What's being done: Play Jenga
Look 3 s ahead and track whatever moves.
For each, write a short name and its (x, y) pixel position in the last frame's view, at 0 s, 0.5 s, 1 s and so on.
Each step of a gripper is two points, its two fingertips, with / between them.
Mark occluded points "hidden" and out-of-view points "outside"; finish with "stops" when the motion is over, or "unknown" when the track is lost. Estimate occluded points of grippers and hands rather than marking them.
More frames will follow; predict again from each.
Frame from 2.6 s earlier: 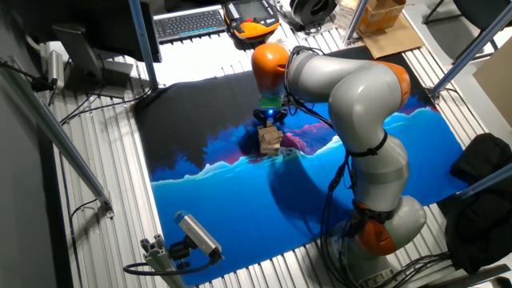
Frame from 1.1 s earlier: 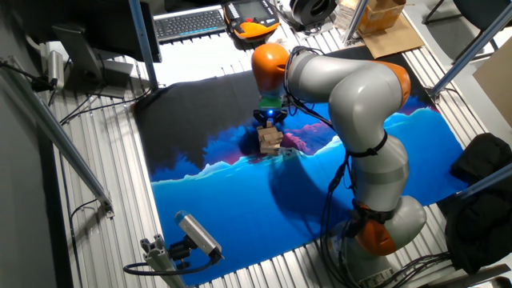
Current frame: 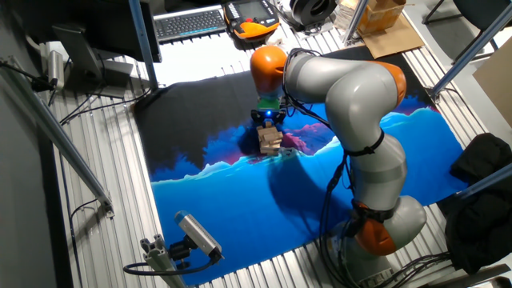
gripper: (262, 125)/(273, 125) (264, 125)/(271, 125) (265, 124)/(272, 124) (270, 118)/(277, 118) (276, 114)/(283, 113) (283, 113)/(284, 113) (288, 113)/(288, 113)

